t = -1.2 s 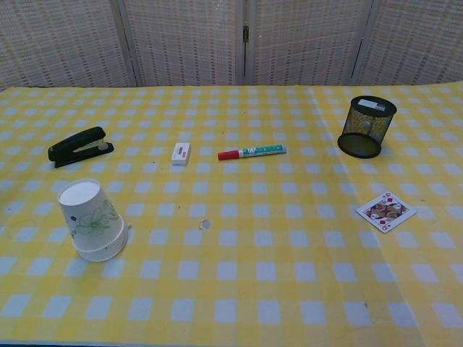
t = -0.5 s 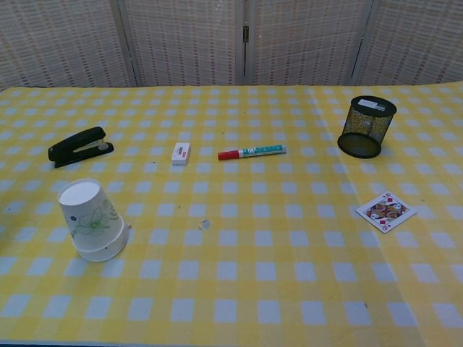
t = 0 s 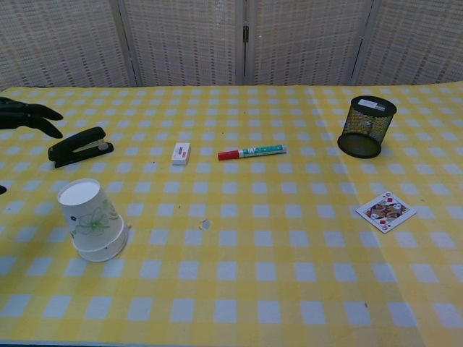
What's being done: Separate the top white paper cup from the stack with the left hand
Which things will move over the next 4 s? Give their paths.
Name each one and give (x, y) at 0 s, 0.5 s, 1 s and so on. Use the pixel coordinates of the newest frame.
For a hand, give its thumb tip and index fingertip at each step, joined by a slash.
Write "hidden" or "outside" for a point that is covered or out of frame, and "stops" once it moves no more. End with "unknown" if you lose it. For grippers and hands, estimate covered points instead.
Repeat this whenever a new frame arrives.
white paper cup with green flower print: (90, 215) (90, 215) (90, 215) (90, 213) (83, 193) (53, 168) (26, 185) (34, 213) (41, 219)
left robot hand: (6, 189)/(61, 137) (46, 215)/(106, 166) (59, 214)/(111, 179) (61, 208)/(106, 182) (52, 188)/(94, 162) (22, 164)/(59, 135) (0, 182)/(31, 153) (3, 210)/(46, 174) (7, 215)/(59, 167)

